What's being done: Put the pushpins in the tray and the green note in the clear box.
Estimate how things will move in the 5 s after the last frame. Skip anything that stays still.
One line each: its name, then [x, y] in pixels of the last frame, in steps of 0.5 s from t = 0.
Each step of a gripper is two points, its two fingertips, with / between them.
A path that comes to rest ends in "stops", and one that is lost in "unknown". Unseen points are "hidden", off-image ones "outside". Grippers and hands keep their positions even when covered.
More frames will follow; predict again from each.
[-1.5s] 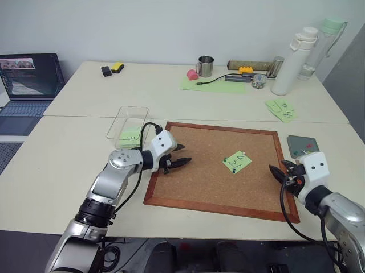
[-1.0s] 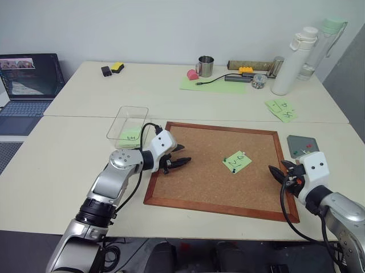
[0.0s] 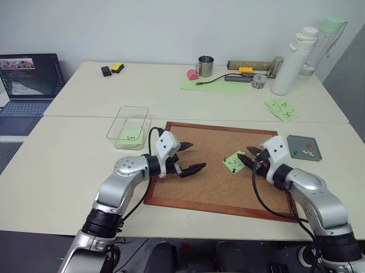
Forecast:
left gripper: [206, 164]/[193, 144] [207, 162]/[200, 151] [208, 160]/[206, 158] [209, 167]/[208, 165] [208, 171]/[207, 169] [207, 175]/[205, 172] [205, 173]/[203, 172] stops
right gripper: [237, 154]/[246, 147] [237, 154]/[246, 148] [237, 155]/[246, 148] [237, 154]/[246, 148] [236, 153]/[246, 148] [236, 153]/[245, 148] [245, 156]/[257, 151] [240, 156]/[255, 149] [234, 154]/[248, 147] [234, 154]/[243, 149] [238, 152]/[242, 149]

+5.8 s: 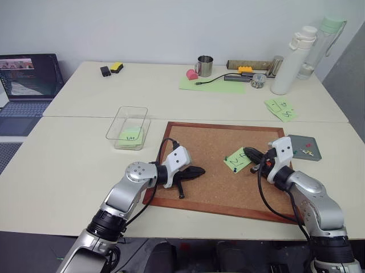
right gripper: [244, 149]/[245, 147] [243, 145]/[244, 144] [247, 140]/[249, 138] [296, 143]/[297, 141] [299, 138]/[305, 137] [265, 155]/[278, 146] [231, 169]/[248, 157] [226, 169]/[236, 162] [237, 164]/[238, 162] [271, 146]/[273, 144] [298, 134]/[300, 132]

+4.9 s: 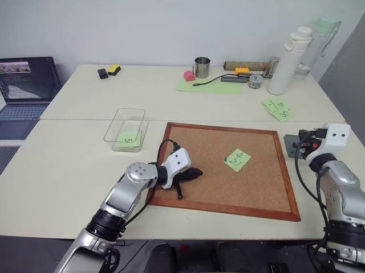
green pushpin: [225, 159] [225, 159] [225, 159] [225, 159] [225, 159] hidden hidden [222, 163] [208, 163] [206, 163] [214, 156]
green note: [237, 160] [237, 160] [237, 160] [237, 160] [237, 160] [237, 160] [241, 155] [234, 149] [218, 145] stops
left gripper: [202, 173]/[201, 171] [202, 173]/[200, 172] [201, 173]/[200, 172] [201, 173]/[199, 172] [200, 173]/[198, 172] [200, 174]/[199, 172] [208, 155]/[203, 152] [218, 142]/[212, 138] [227, 144]/[220, 142] stops
right gripper: [299, 132]/[301, 130] [296, 139]/[298, 137] [277, 140]/[283, 137] [240, 152]/[246, 148] [219, 159]/[223, 155] [219, 156]/[221, 155] [223, 161]/[224, 158] [217, 165]/[217, 161] [203, 165]/[203, 162] [201, 164]/[201, 160] [210, 158]/[210, 154]

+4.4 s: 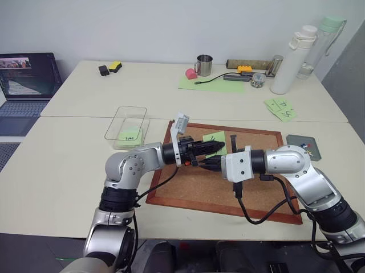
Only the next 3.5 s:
green pushpin: [204, 164] [213, 158] [221, 152] hidden hidden hidden hidden hidden
green note: [215, 144] [216, 145] [217, 147] [223, 145] [236, 149] [248, 153] [201, 135] [120, 104]
left gripper: [225, 144]/[222, 143] [224, 144]/[221, 143] [223, 143]/[221, 142] [228, 140]/[226, 139] [241, 146]/[239, 144] [255, 151]/[252, 148] [208, 134]/[205, 131] [124, 102]/[122, 100]
right gripper: [199, 165]/[199, 162] [208, 159]/[208, 155] [217, 153]/[218, 149] [248, 134]/[249, 131] [272, 138]/[274, 135] [297, 142]/[298, 139] [269, 141]/[274, 135] [217, 138]/[224, 127]

